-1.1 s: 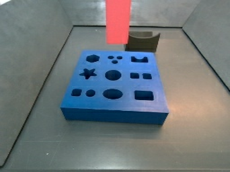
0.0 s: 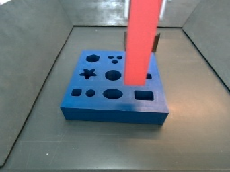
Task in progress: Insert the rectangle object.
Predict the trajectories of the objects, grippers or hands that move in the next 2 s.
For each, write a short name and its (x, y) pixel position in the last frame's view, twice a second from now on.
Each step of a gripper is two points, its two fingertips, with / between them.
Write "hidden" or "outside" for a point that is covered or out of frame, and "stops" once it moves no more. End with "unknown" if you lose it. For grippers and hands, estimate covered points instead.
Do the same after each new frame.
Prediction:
red rectangular block: (140, 42) (148, 55) (157, 63) (151, 71) (146, 79)
robot gripper: (127, 19)/(161, 20) (136, 38)/(168, 39) (146, 48)/(176, 50) (140, 58)/(169, 60) (135, 68)/(162, 70)

